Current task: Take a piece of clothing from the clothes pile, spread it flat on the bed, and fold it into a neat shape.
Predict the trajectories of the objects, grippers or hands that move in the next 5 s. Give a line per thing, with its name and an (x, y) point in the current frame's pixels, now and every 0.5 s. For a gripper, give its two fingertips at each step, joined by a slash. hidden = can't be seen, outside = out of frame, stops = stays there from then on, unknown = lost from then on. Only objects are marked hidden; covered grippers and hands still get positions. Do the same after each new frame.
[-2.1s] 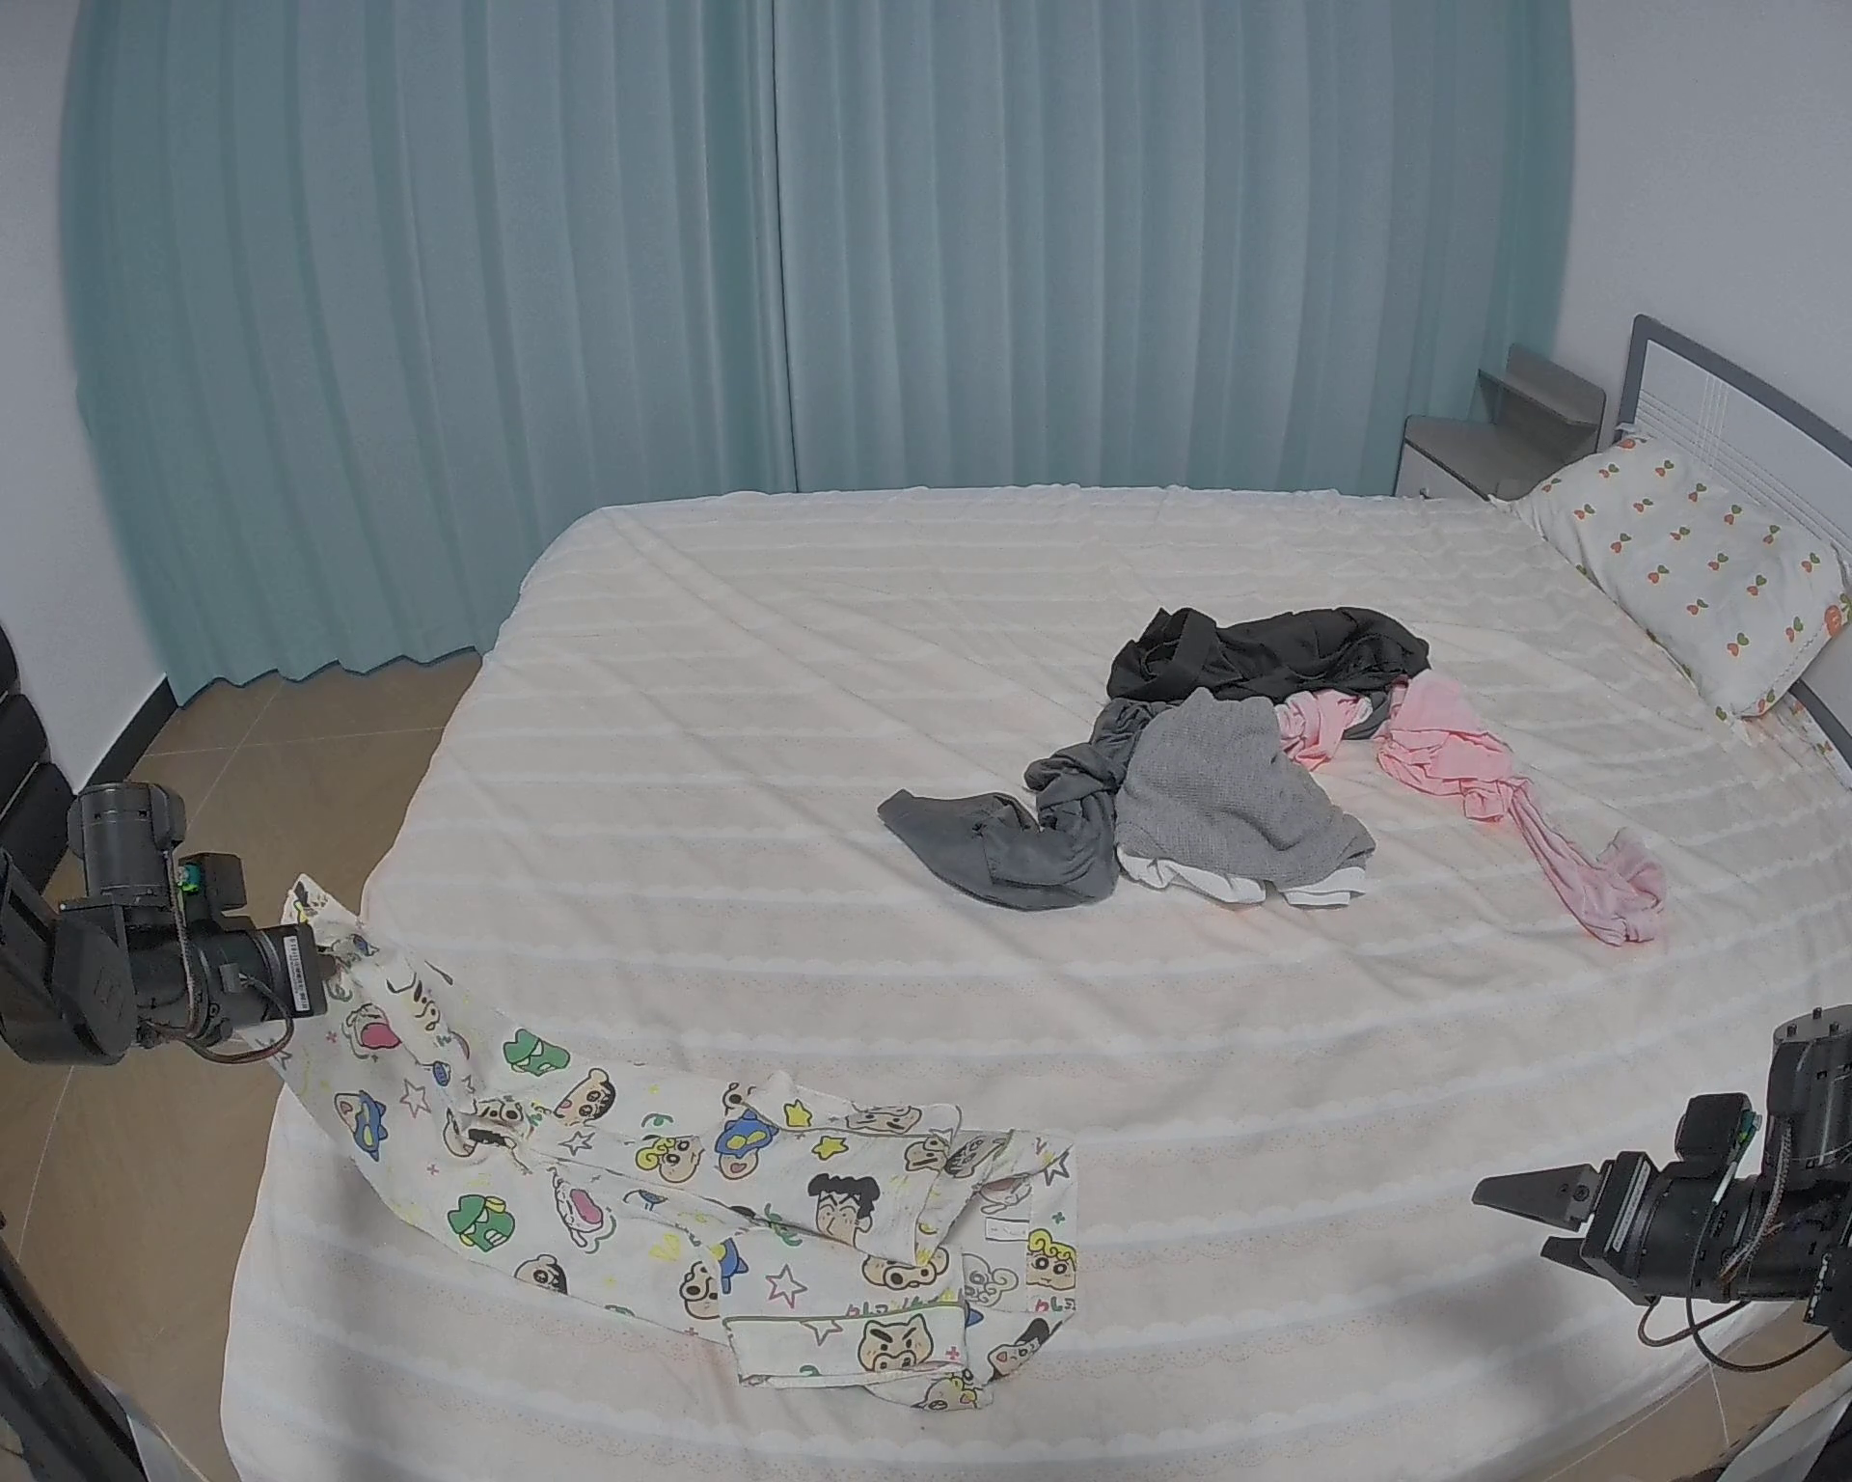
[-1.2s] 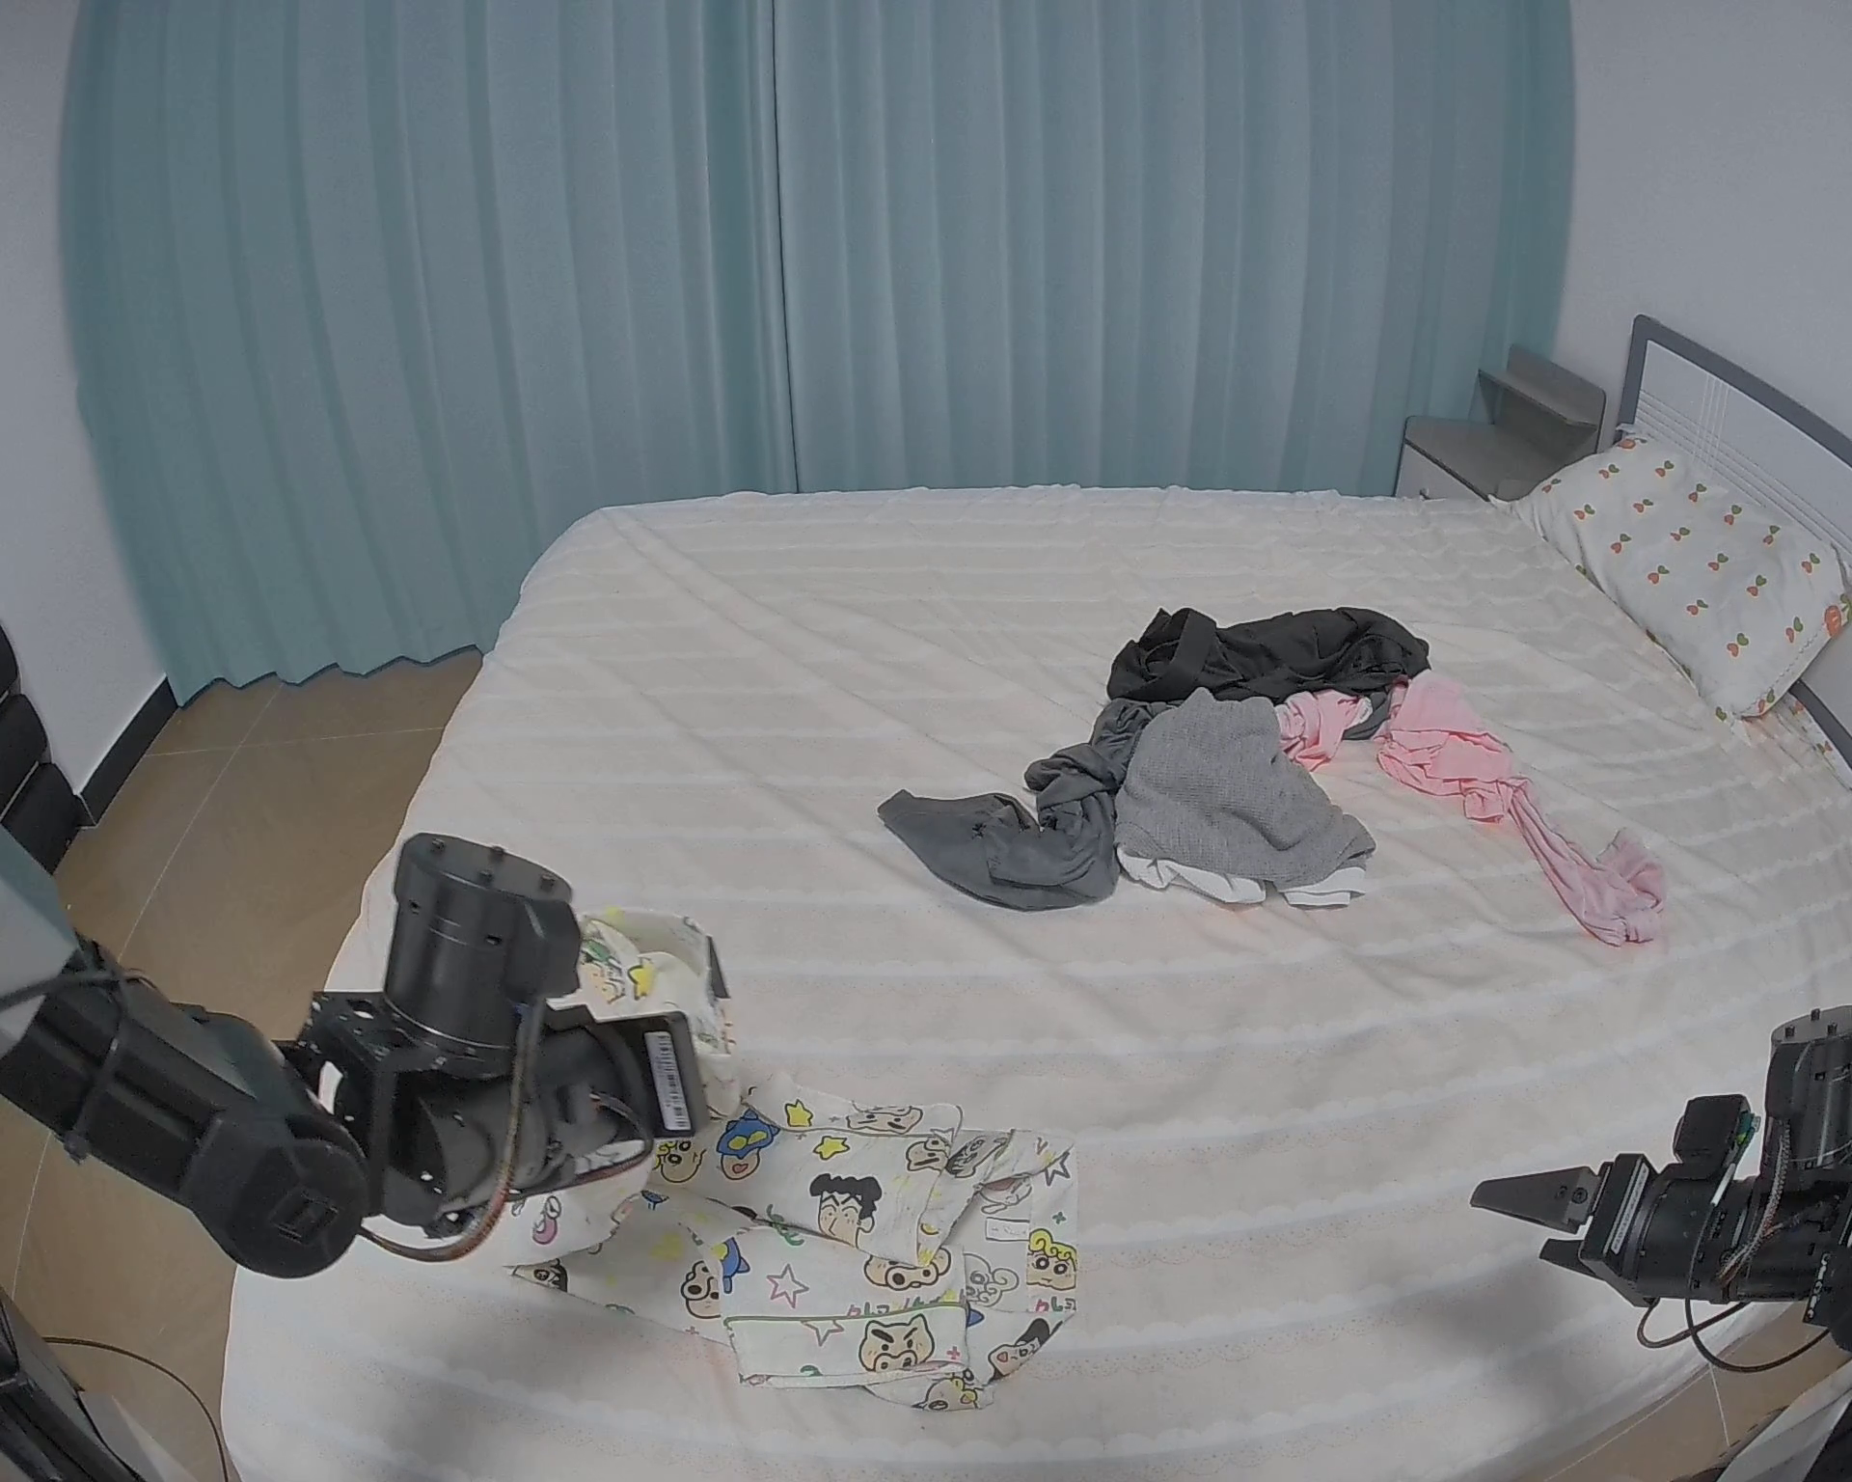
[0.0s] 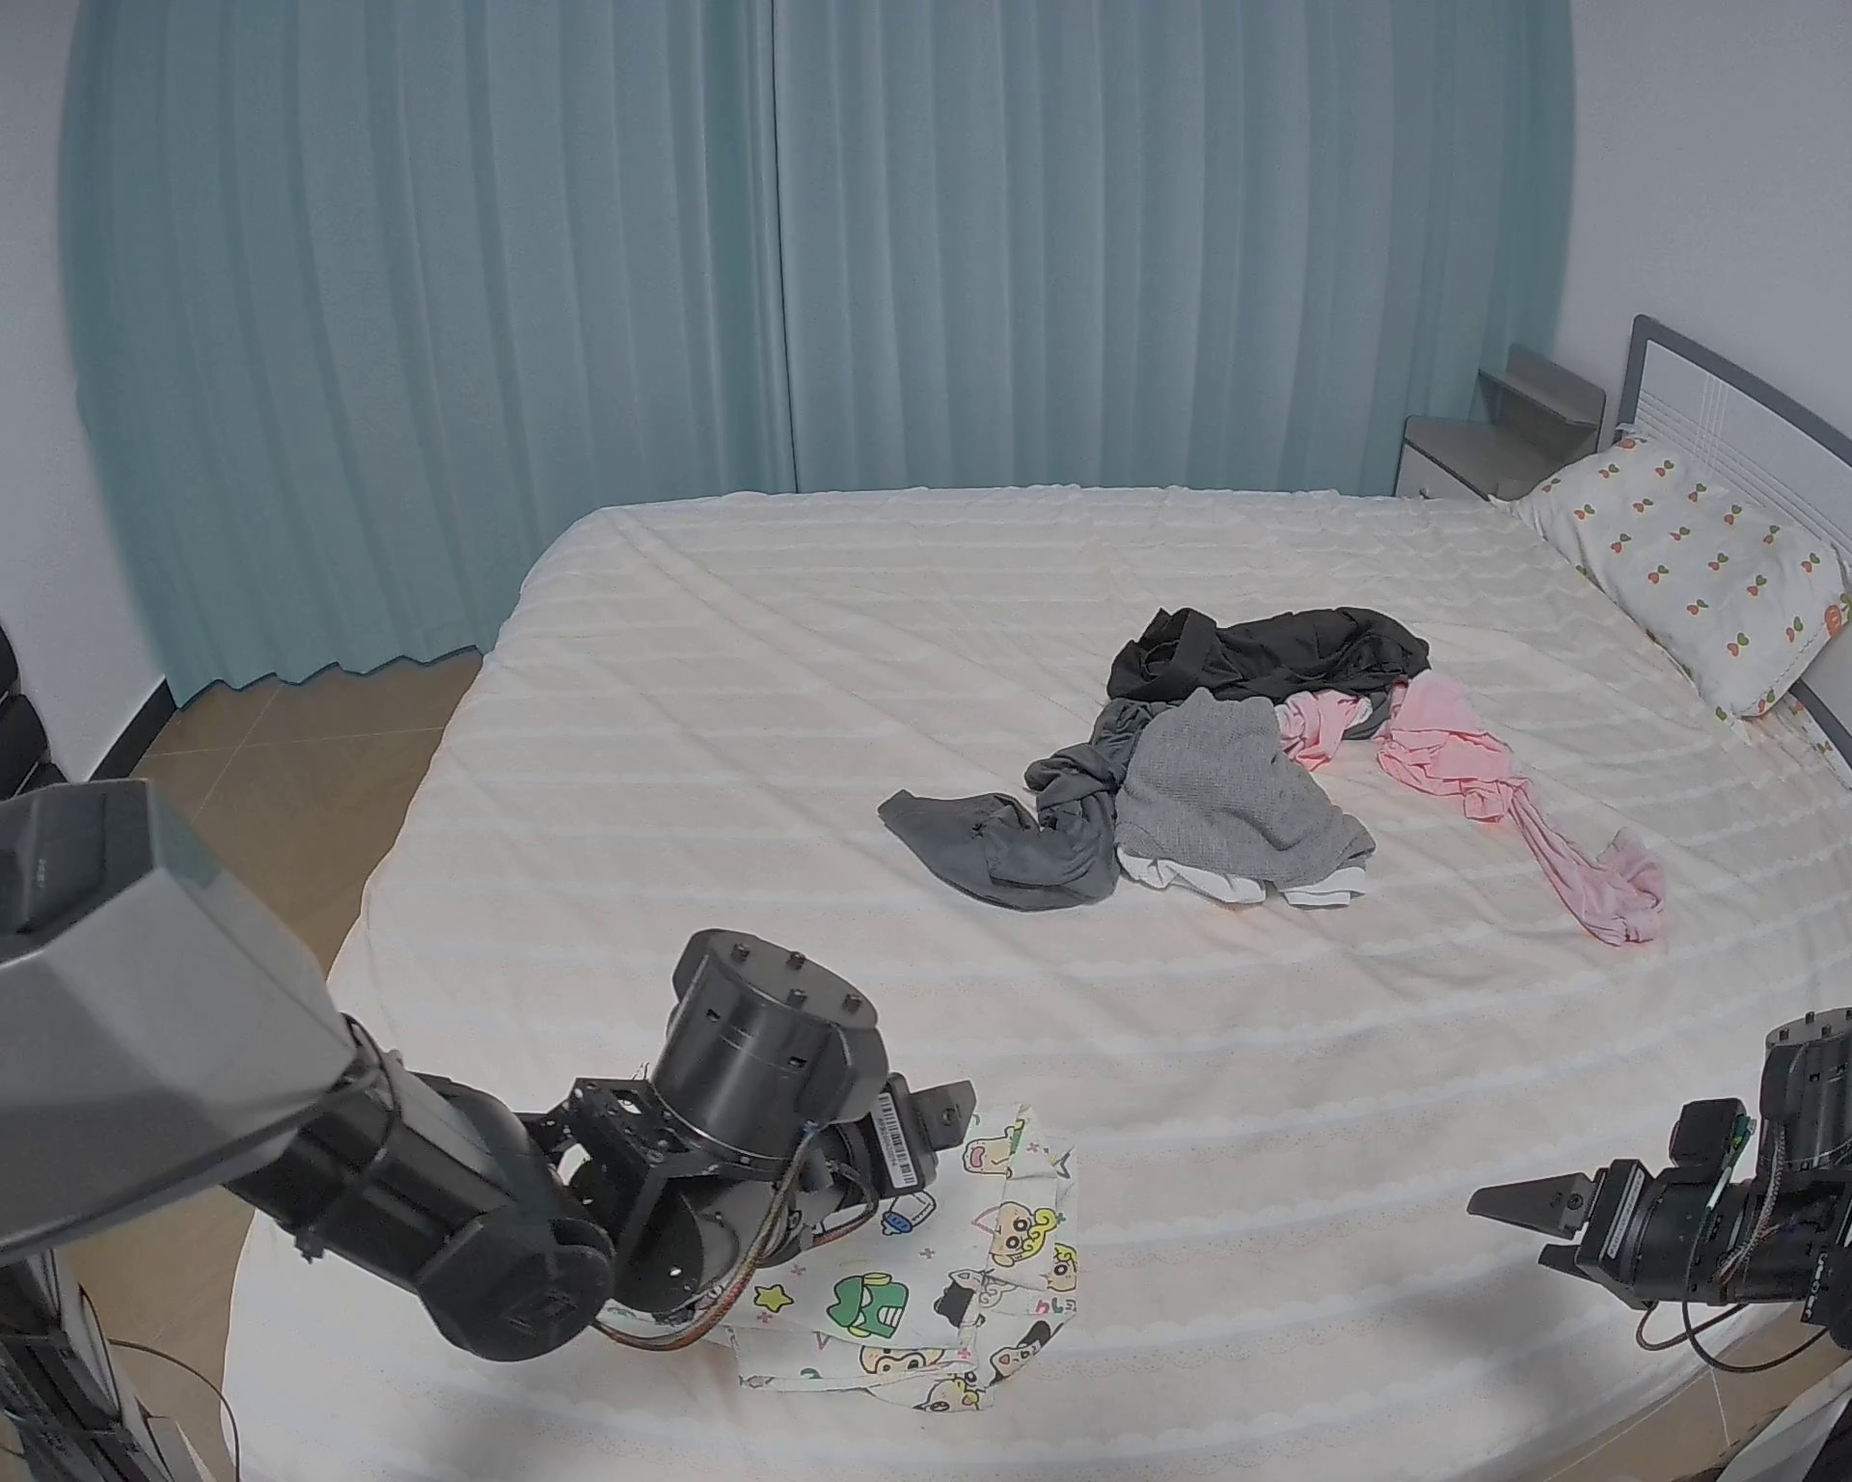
white cartoon-print garment: (842, 1239) (834, 1218) (827, 1201) (873, 1194) (937, 1196) (990, 1201) (1022, 1204) (1022, 1204) (1024, 1204) (1033, 1204) (1045, 1204)
robot's left gripper: (777, 1131)/(944, 1091) (708, 1172)/(846, 1099) (685, 1182)/(800, 1103) (666, 1170)/(770, 1087) (666, 1185)/(769, 1103) (677, 1206)/(781, 1127) stops
robot's right gripper: (1476, 1201)/(1544, 1252) (1443, 1137)/(1514, 1186) (1244, 1093)/(1340, 1134) (1165, 1109)/(1264, 1147) (1097, 1150)/(1196, 1184) (1092, 1224)/(1197, 1244) (1107, 1261)/(1213, 1275) (1090, 1249)/(1194, 1259) (1130, 1270)/(1160, 1270) (1198, 1311)/(1204, 1311) (1242, 1326)/(1247, 1325)

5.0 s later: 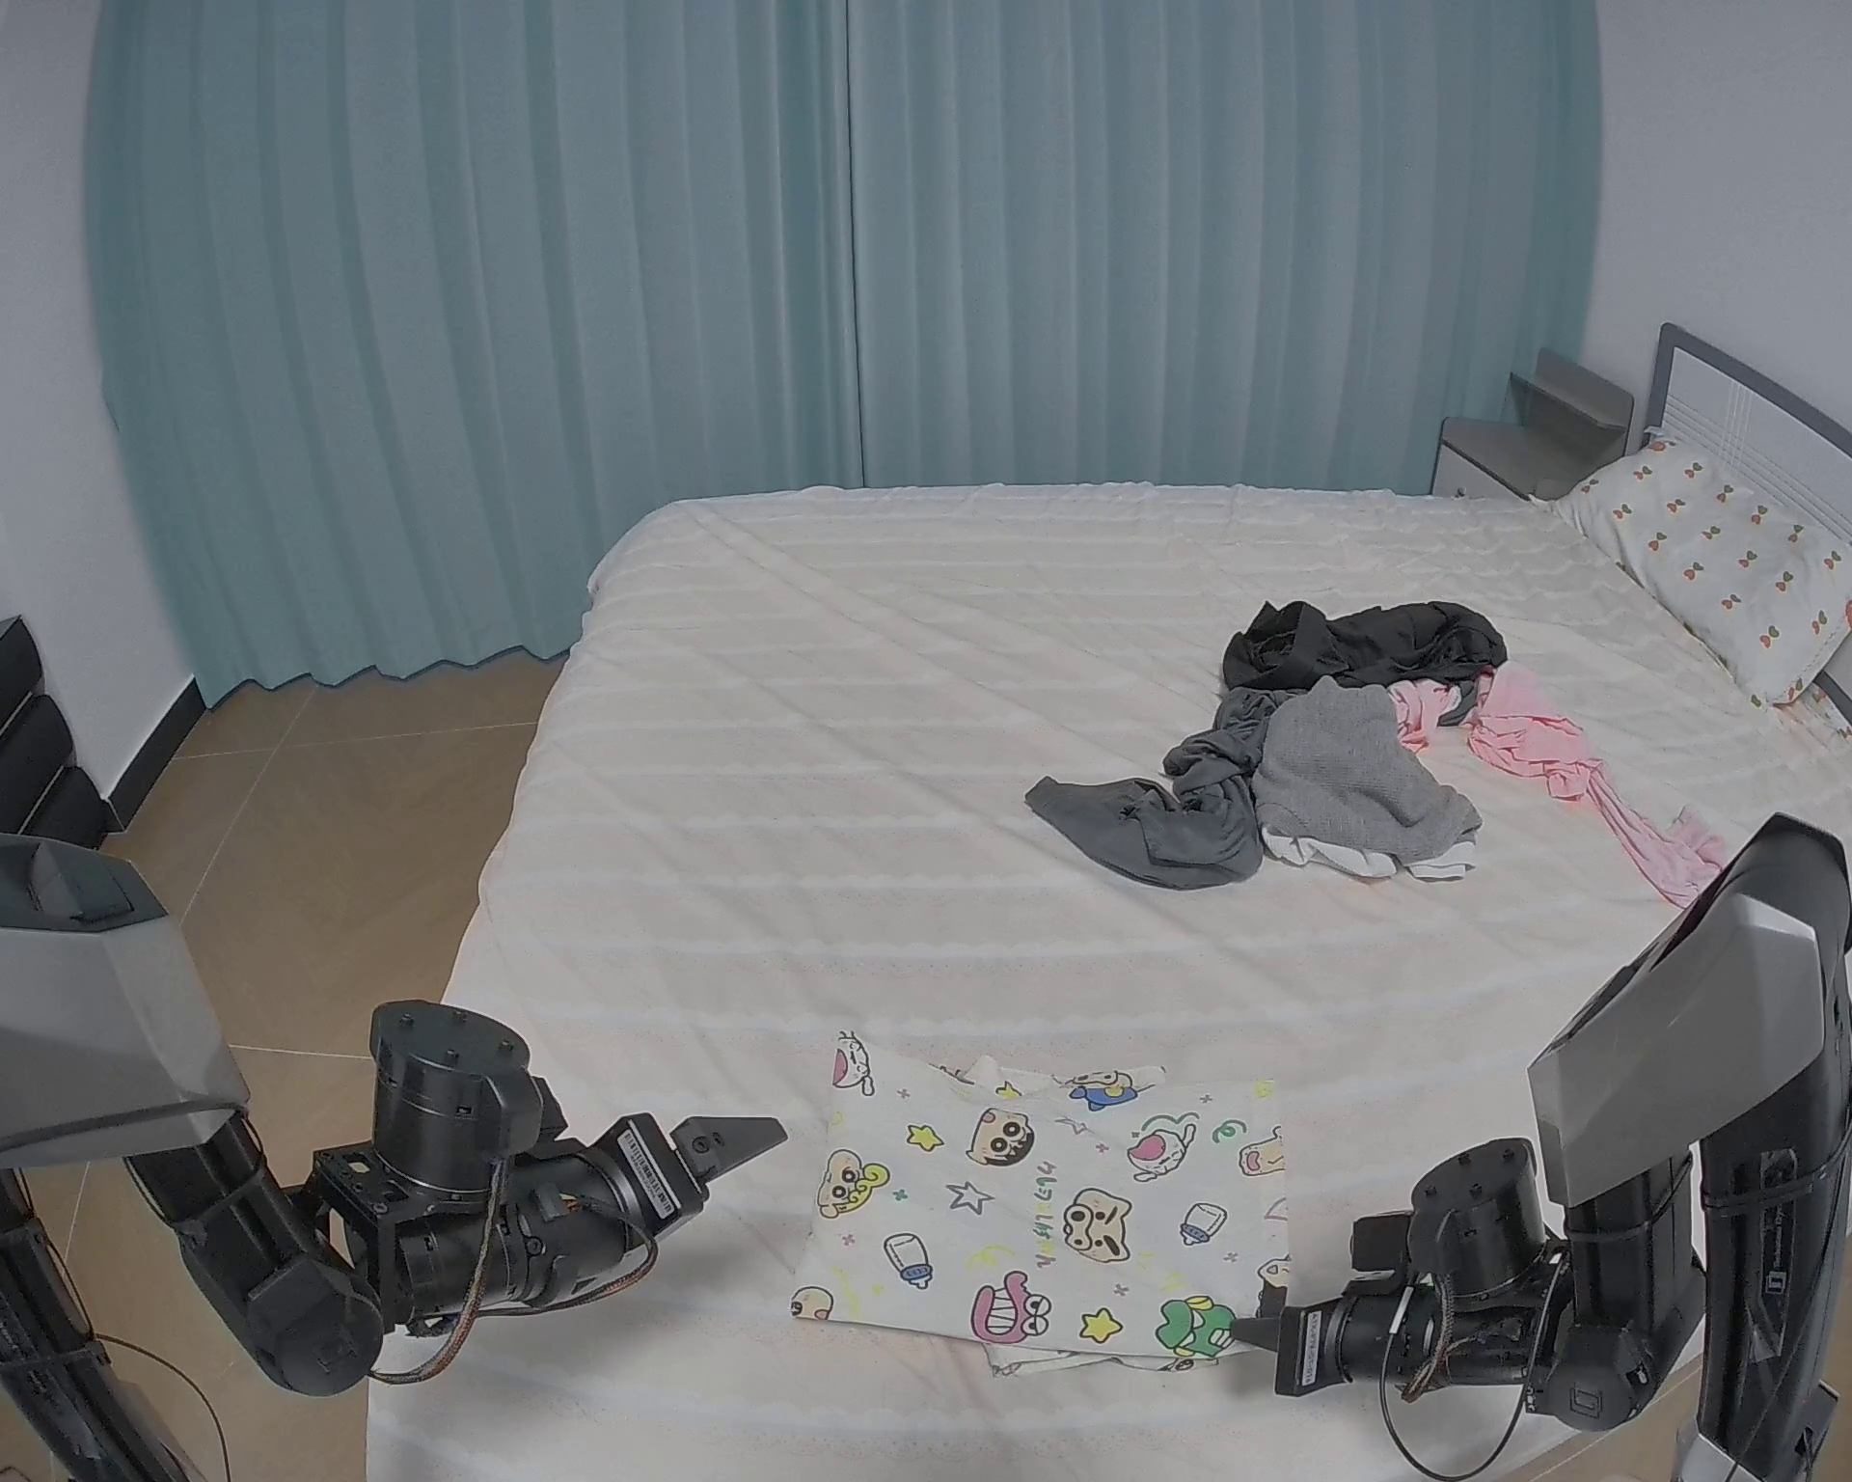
robot's left gripper: (672, 1213)/(775, 1136) (674, 1218)/(777, 1141) (700, 1229)/(798, 1153) (717, 1246)/(812, 1177) (717, 1253)/(812, 1184) (716, 1254)/(812, 1186) (719, 1229)/(816, 1162) (754, 1143)/(872, 1129) (796, 1160)/(911, 1156) (894, 1173)/(913, 1174) (897, 1162)/(905, 1160)
robot's right gripper: (1242, 1326)/(1247, 1325) (1205, 1313)/(1314, 1283) (1231, 1101)/(1334, 1101) (1192, 1083)/(1283, 1106) (1231, 1087)/(1235, 1088) (1270, 1061)/(1274, 1062) (1235, 1065)/(1320, 1094) (1201, 1177)/(1298, 1195) (1154, 1212)/(1257, 1219) (1175, 1210)/(1185, 1210) (1198, 1189)/(1206, 1191)

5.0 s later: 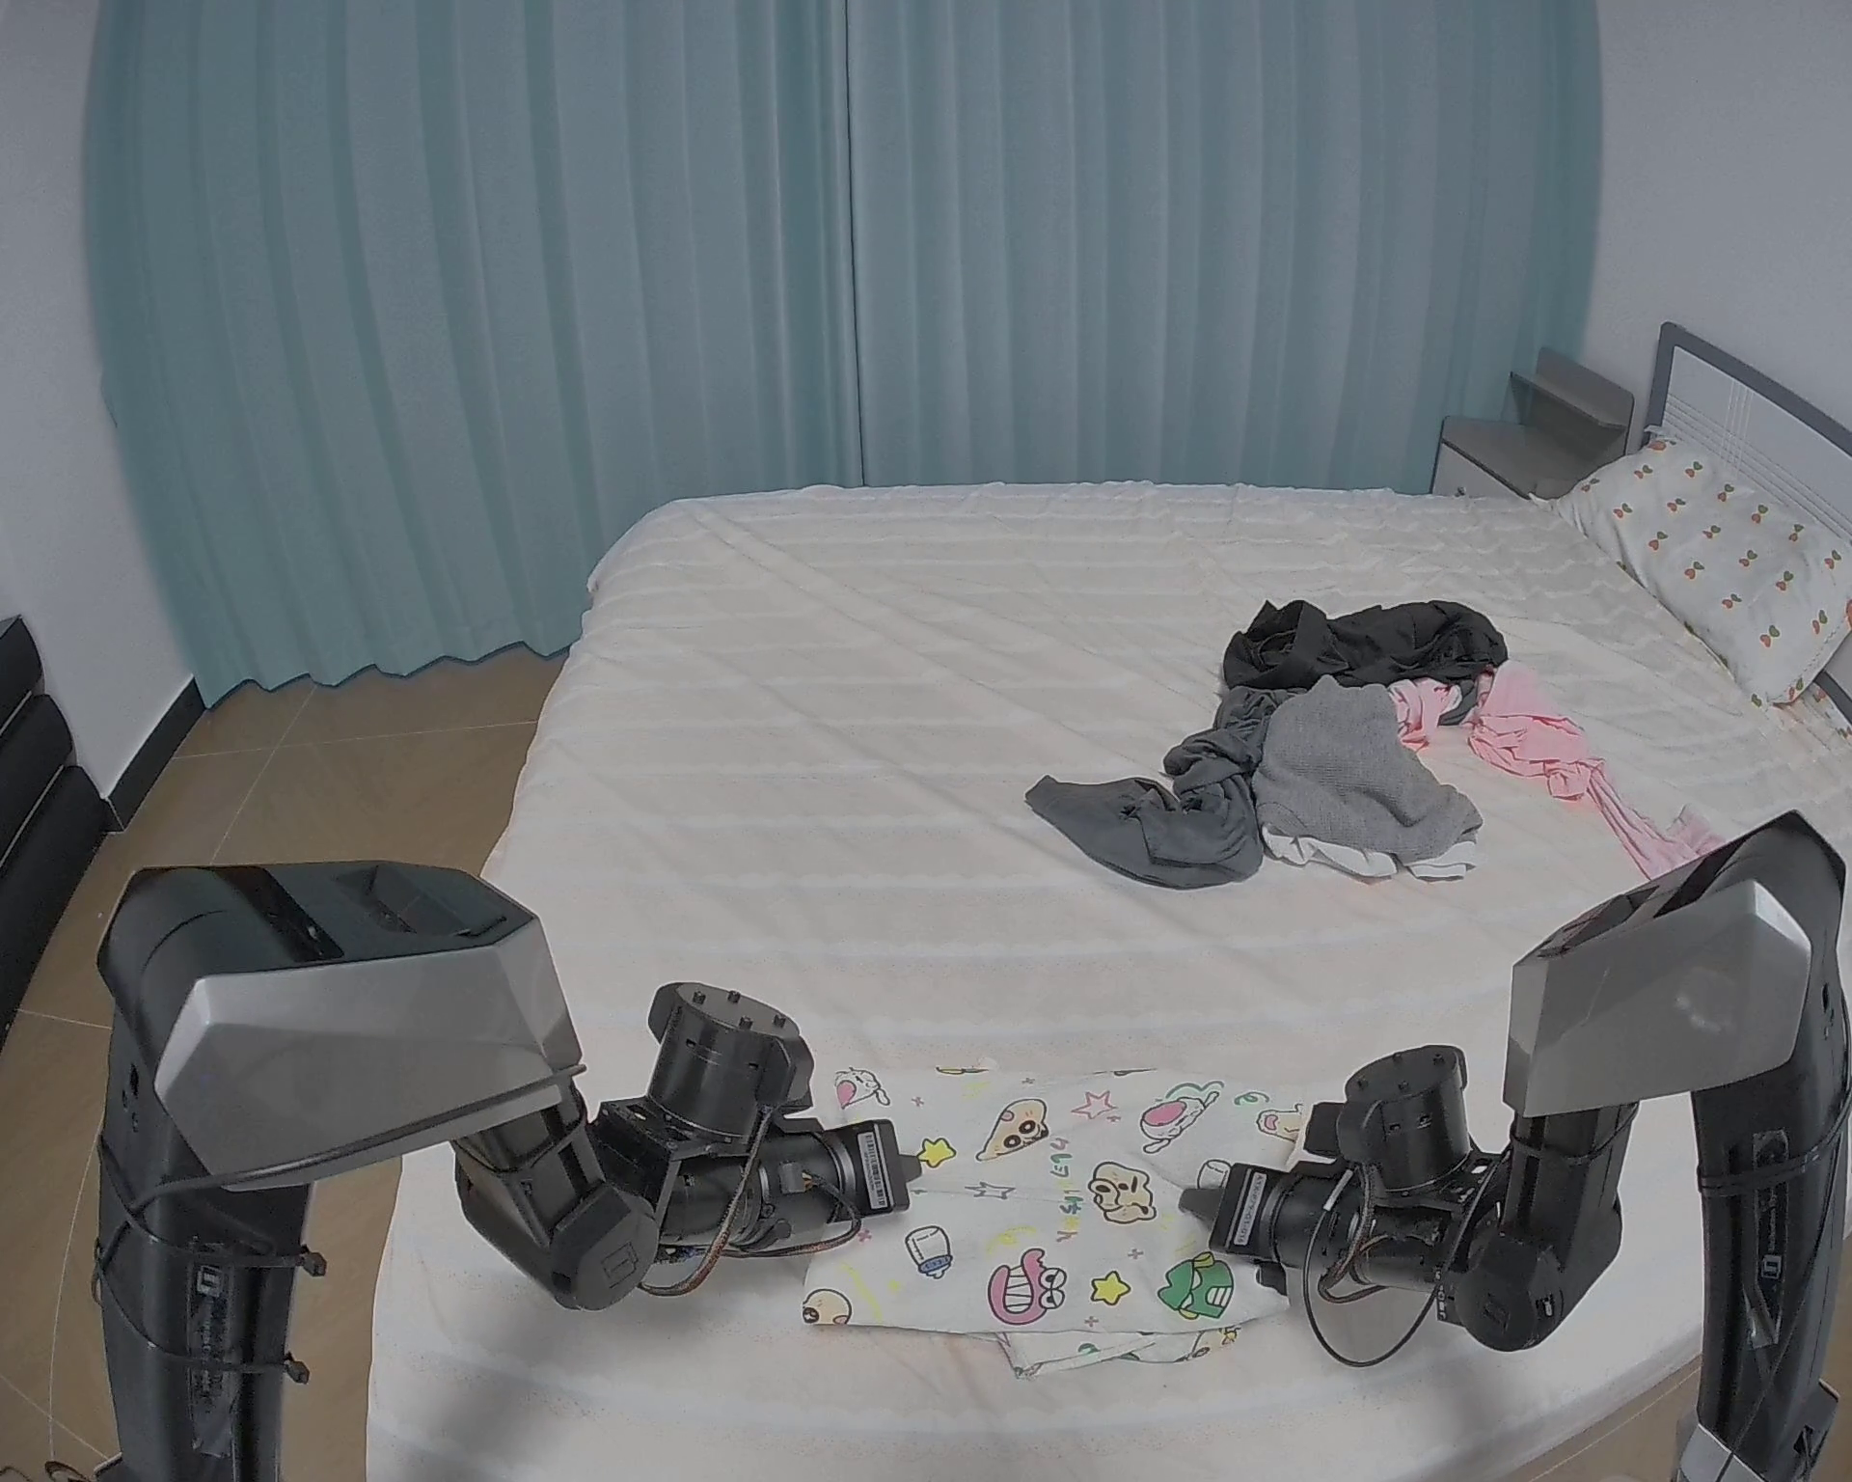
white cartoon-print garment: (1062, 1210) (1071, 1184) (1077, 1164) (1089, 1157) (1105, 1149) (1117, 1151) (1127, 1153) (1127, 1165) (1129, 1191) stops
robot's left gripper: (897, 1162)/(905, 1160) (893, 1134)/(902, 1132) (901, 1101)/(909, 1097) (910, 1093)/(918, 1089) (920, 1097)/(927, 1093) (930, 1098)/(938, 1094) (933, 1107)/(941, 1103) (932, 1122)/(940, 1118) (898, 1144)/(906, 1142) (836, 1183)/(962, 1156) (832, 1139)/(953, 1107)
robot's right gripper: (1198, 1189)/(1206, 1191) (1214, 1158)/(1221, 1160) (1217, 1136)/(1224, 1139) (1223, 1132)/(1230, 1135) (1251, 1108)/(1258, 1111) (1270, 1098)/(1277, 1101) (1274, 1103)/(1282, 1106) (1275, 1117)/(1282, 1120) (1278, 1146)/(1285, 1148) (1245, 1182)/(1343, 1188) (1314, 1102)/(1412, 1107)

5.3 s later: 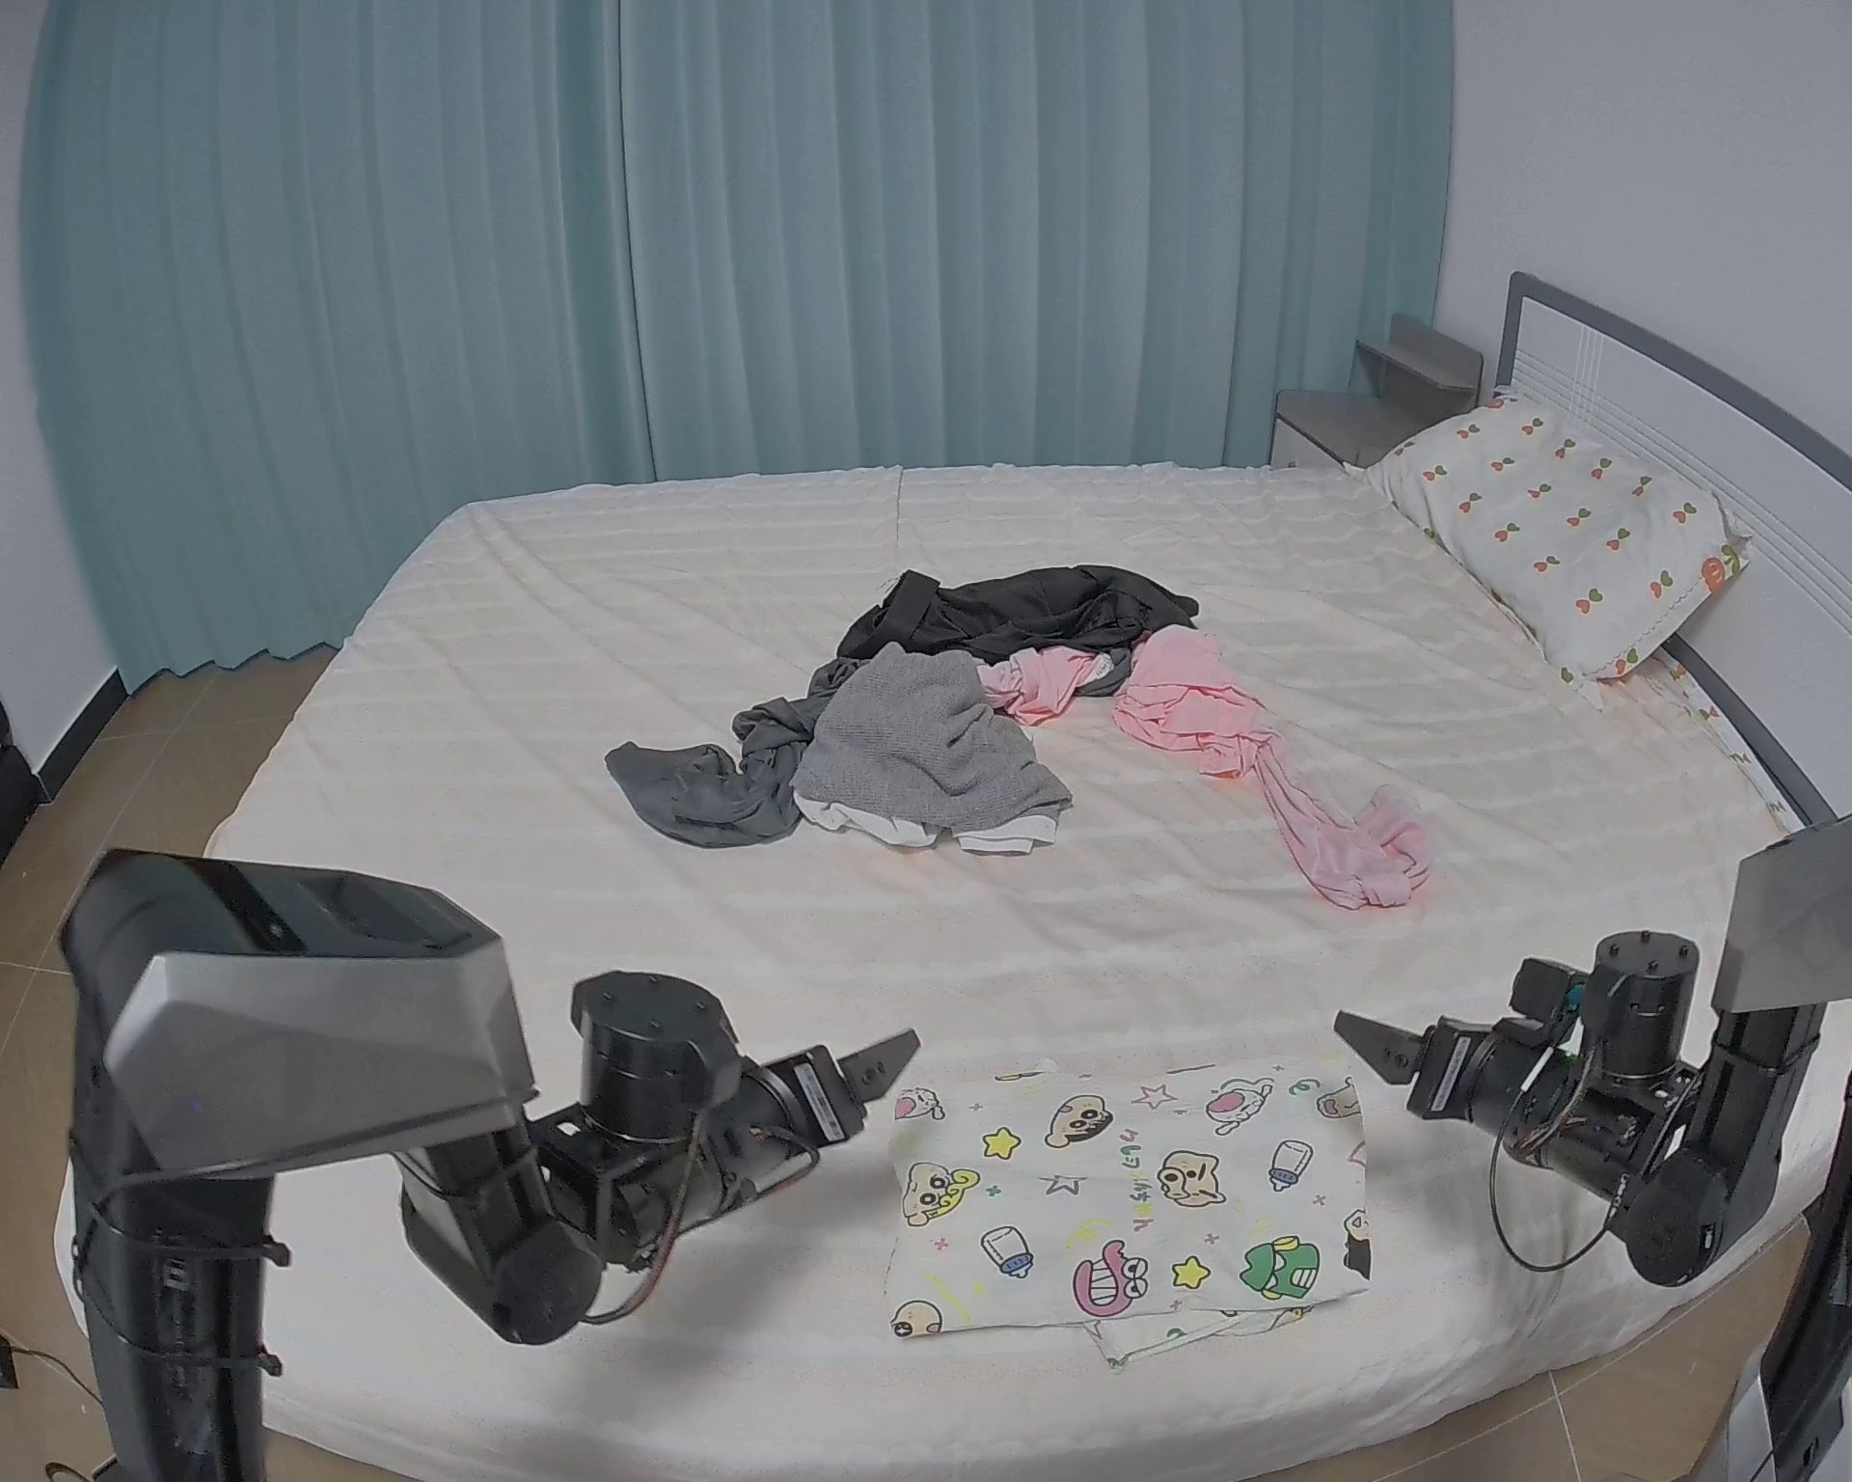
robot's left gripper: (772, 1061)/(890, 1019) (531, 936)/(665, 878) (253, 1016)/(383, 965) (20, 1125)/(129, 1122) (12, 1235)/(123, 1248) (88, 1224)/(210, 1282) (100, 1237)/(233, 1301) stops
robot's right gripper: (1350, 1002)/(1447, 1011) (1488, 929)/(1578, 941) (1664, 1103)/(1743, 1077) (1738, 1260)/(1835, 1179) (1721, 1269)/(1827, 1186) (1710, 1281)/(1817, 1195) (1683, 1305)/(1790, 1204) (1708, 1270)/(1810, 1189) (1728, 1259)/(1833, 1180) stops

